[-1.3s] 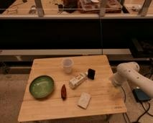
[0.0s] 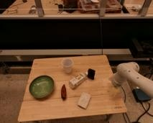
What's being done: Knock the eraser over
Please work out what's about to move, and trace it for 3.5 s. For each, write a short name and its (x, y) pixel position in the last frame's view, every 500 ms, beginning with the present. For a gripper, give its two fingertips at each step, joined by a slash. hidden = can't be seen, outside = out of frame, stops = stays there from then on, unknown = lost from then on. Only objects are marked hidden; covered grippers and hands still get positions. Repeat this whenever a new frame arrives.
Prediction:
black eraser: (91, 74) (91, 74) (91, 74) (91, 74) (91, 74) (89, 73) (85, 72) (82, 71)
robot's right gripper: (110, 94)/(109, 80) (108, 90)/(107, 80) (106, 87)/(105, 79) (104, 84)/(104, 80) (101, 82)/(101, 78) (97, 79)/(97, 76) (94, 77)/(94, 73) (86, 74)/(86, 71)

